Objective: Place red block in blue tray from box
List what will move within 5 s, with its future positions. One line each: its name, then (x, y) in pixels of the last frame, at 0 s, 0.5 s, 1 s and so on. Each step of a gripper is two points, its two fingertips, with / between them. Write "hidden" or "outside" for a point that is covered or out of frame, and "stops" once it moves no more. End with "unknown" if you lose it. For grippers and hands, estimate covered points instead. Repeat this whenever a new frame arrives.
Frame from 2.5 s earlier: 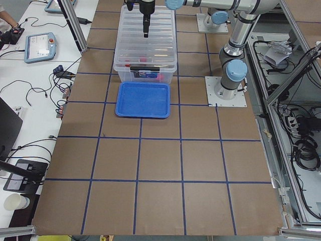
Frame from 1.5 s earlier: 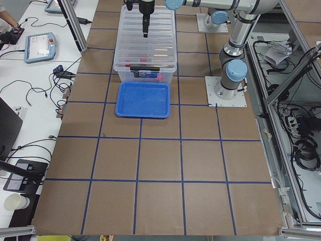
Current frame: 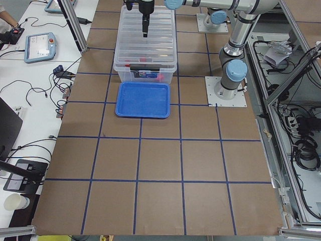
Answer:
clear plastic box lid: (146, 34) (147, 30) (147, 27) (147, 23) (147, 20) (147, 18) stops
robot's left gripper: (145, 38)/(146, 28) (145, 38)/(146, 28) (146, 38)/(147, 28) (146, 38)/(147, 28) (146, 37)/(147, 28) (145, 37)/(146, 27) (145, 38)/(146, 28) (140, 46)/(141, 36) (137, 58)/(137, 49) (139, 63)/(139, 54) (144, 66)/(142, 57)
robot's right gripper: (144, 10)/(146, 3) (144, 8)/(146, 2) (143, 5)/outside (143, 2)/outside outside outside outside outside outside outside outside

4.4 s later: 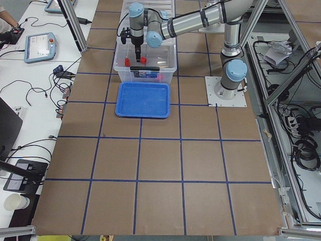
red block: hidden hidden hidden hidden hidden hidden hidden (144, 65) (142, 61) (140, 55) (139, 63)
robot's left gripper: (139, 62)/(138, 53) (143, 66)/(142, 57) (145, 69)/(143, 60) (144, 71)/(143, 62) (144, 73)/(143, 64) (144, 75)/(143, 66) (143, 76)/(142, 70) (143, 73)/(142, 69) (141, 67)/(140, 64) (139, 59)/(138, 56) (137, 59)/(137, 55)

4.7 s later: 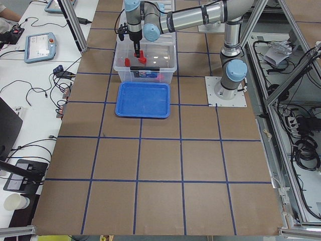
red block: (139, 54) (139, 67) (139, 81) (142, 91) (145, 97) stops
robot's left gripper: (138, 58)/(138, 55) (136, 62)/(137, 58) (136, 82)/(137, 78) (141, 97)/(142, 92) (143, 99)/(144, 95) (139, 97)/(141, 86) (134, 77)/(138, 66) (135, 60)/(139, 50) (140, 43)/(144, 34) (144, 38)/(148, 28) (147, 38)/(150, 28)

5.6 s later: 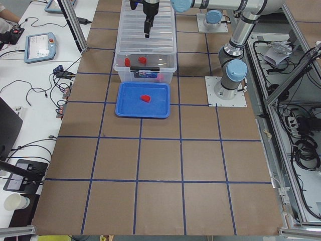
clear plastic box lid: (147, 24) (147, 27) (147, 30) (146, 32) stops
robot's right gripper: (145, 1)/outside (145, 4)/outside (145, 6)/outside (145, 6)/outside (144, 7)/(147, 0) (144, 7)/(146, 1) (143, 3)/outside outside outside outside outside

